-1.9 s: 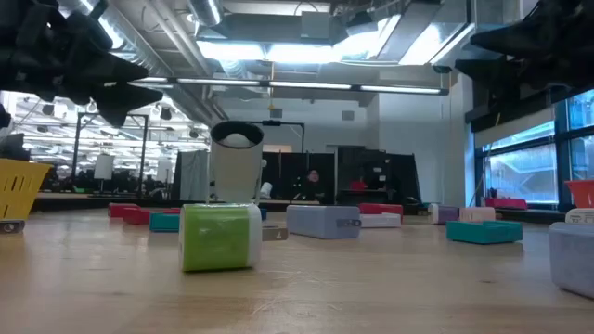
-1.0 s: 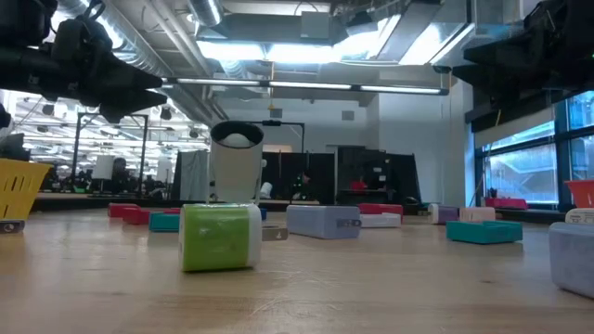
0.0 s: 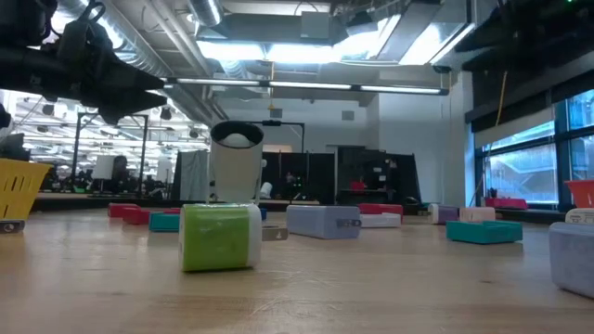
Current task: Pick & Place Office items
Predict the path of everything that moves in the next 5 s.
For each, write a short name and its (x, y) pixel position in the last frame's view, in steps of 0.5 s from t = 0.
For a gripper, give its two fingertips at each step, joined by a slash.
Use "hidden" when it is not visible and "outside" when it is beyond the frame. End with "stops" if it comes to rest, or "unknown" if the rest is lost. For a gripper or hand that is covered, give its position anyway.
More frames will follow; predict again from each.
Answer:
pale pink wall charger: (477, 216) (477, 216) (477, 216) (477, 216) (477, 216) (477, 216) (479, 216) (482, 216) (458, 174) (417, 103) (437, 36)
robot's left gripper: (167, 102)/(164, 87) (167, 101)/(163, 86) (167, 101)/(162, 85) (166, 101)/(160, 84) (166, 100)/(159, 83) (166, 100)/(158, 83) (166, 100)/(158, 82) (165, 100)/(157, 82) (165, 100)/(157, 82) (166, 84)/(155, 65) (162, 41)/(144, 17)
robot's right gripper: (456, 52)/(464, 68) (454, 78)/(460, 78) (464, 121)/(473, 120) (478, 176)/(478, 176) (482, 211)/(479, 206) (463, 210)/(462, 207) (468, 219)/(468, 217) (471, 219)/(470, 218) (480, 218)/(478, 218) (389, 126)/(390, 133) (432, 10)/(429, 28)

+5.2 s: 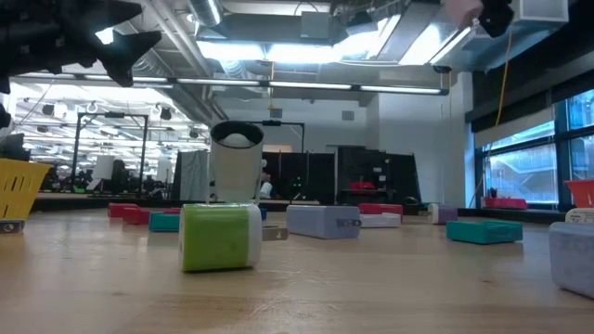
pale pink wall charger: (462, 9) (489, 38) hidden hidden hidden hidden hidden hidden hidden hidden hidden
robot's left gripper: (161, 36)/(143, 11) (166, 63)/(153, 41) (166, 54)/(153, 30) (166, 58)/(152, 35) (166, 65)/(153, 42) (166, 65)/(153, 42) (165, 64)/(151, 41) (165, 64)/(152, 41) (165, 64)/(151, 40) stops
robot's right gripper: outside/(452, 13) (488, 17)/(472, 41) (564, 27)/(543, 65) outside outside outside outside outside (432, 52)/(429, 69) (436, 110)/(419, 122) (469, 175)/(434, 176)

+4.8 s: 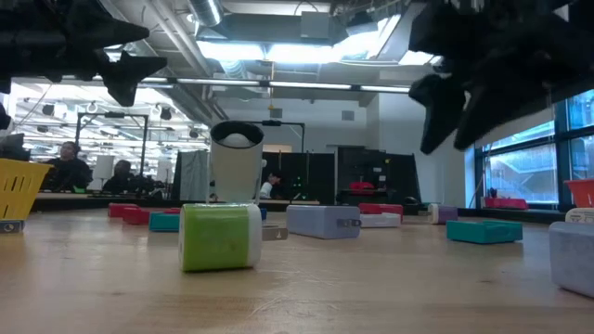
small teal box: (484, 232) (484, 232) (483, 232) (482, 232) (471, 230) (384, 139) (344, 88) (327, 67) (316, 75) (307, 70) (303, 67)
robot's left gripper: (167, 63)/(151, 36) (168, 65)/(151, 38) (168, 65)/(151, 37) (168, 66)/(151, 38) (170, 69)/(156, 41) (177, 73)/(170, 43) (184, 70)/(179, 39) (232, 84)/(240, 60) (287, 66)/(296, 36) (291, 82)/(302, 53) (293, 76)/(302, 52)
robot's right gripper: (455, 150)/(424, 153) (499, 196)/(457, 194) (515, 230)/(468, 223) (513, 246)/(477, 238) (485, 240)/(462, 233) (368, 139)/(367, 129) (357, 92)/(360, 84) (332, 78)/(336, 72) (326, 91)/(329, 84) (315, 83)/(320, 77) (310, 81)/(315, 75)

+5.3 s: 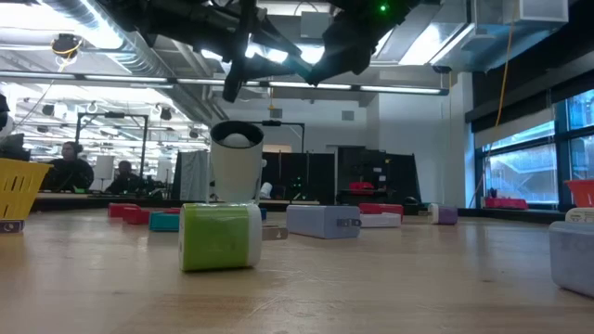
small teal box: (301, 67) (298, 67) (295, 67) (260, 44) (132, 34) hidden hidden hidden hidden (2, 161) (2, 161)
robot's left gripper: (296, 70)/(301, 54) (297, 65)/(300, 56) (297, 65)/(300, 56) (251, 41)/(253, 33) (108, 38)/(105, 25) (115, 10)/outside (67, 3)/outside outside outside (2, 168)/outside (9, 159)/outside
robot's right gripper: (310, 81)/(314, 75) (304, 78)/(310, 72) (301, 79)/(311, 71) (312, 59)/(324, 50) (322, 26)/(337, 30) outside/(405, 8) (426, 8)/(421, 35) (425, 4)/(420, 33) (423, 7)/(419, 36) (417, 23)/(414, 49) (417, 23)/(414, 50)

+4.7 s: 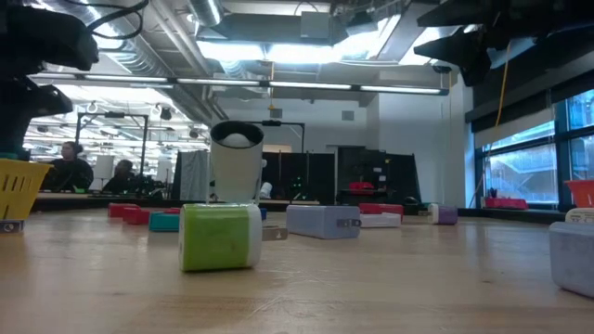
small red box: (150, 216) (150, 216) (150, 216) (150, 216) (150, 216) (150, 216) (150, 216) (150, 216) (150, 216) (153, 216) (187, 141)
robot's left gripper: (8, 156)/outside (5, 157)/outside (142, 107)/(150, 102) (175, 149)/(186, 133) (164, 165)/(172, 149) (156, 193)/(167, 181) (157, 203)/(167, 194) (146, 223)/(155, 220) (144, 226)/(150, 227) (143, 226)/(147, 228) (170, 182)/(173, 182)
robot's right gripper: (417, 24)/(414, 50) (417, 23)/(414, 49) (412, 22)/(413, 47) outside/(410, 12) outside/(411, 22) outside/(411, 23) (419, 12)/(414, 39) stops

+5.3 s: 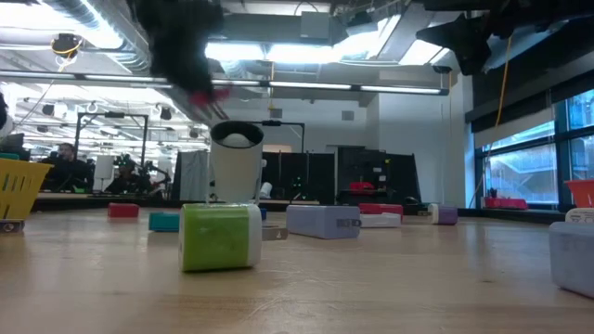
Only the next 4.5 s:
small red box: (207, 96) (169, 11) (130, 1) (91, 0) (45, 1) (6, 45) hidden hidden hidden hidden
robot's left gripper: (206, 101)/(212, 94) (179, 0)/outside outside outside (67, 2)/outside outside outside outside outside outside

